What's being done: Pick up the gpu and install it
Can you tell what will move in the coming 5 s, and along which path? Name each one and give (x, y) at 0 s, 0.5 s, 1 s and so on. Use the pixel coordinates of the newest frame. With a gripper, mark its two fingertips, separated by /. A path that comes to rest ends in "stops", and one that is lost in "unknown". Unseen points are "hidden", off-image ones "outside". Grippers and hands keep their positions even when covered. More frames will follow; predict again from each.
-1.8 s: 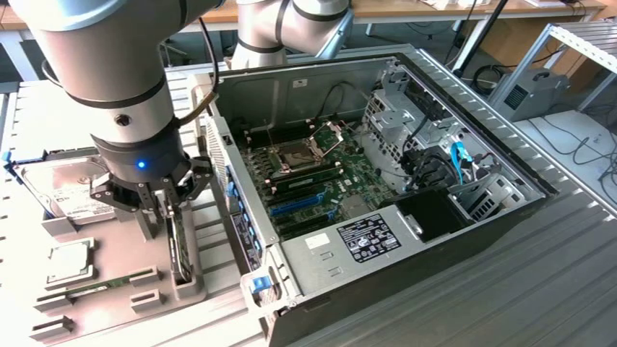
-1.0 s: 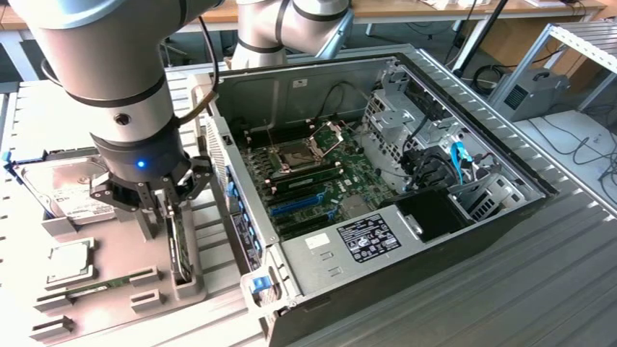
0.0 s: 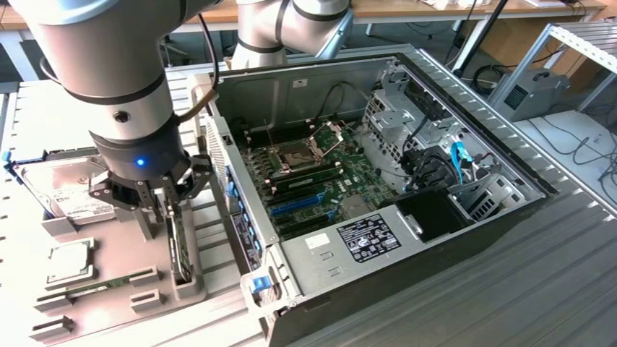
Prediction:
gripper: (178, 213)/(164, 217) (178, 213)/(163, 216) (178, 212)/(163, 216) (178, 212)/(163, 215) (178, 212)/(163, 215) (179, 215)/(164, 219) (179, 219)/(165, 222) (180, 222)/(166, 225) (181, 224)/(167, 227) stops

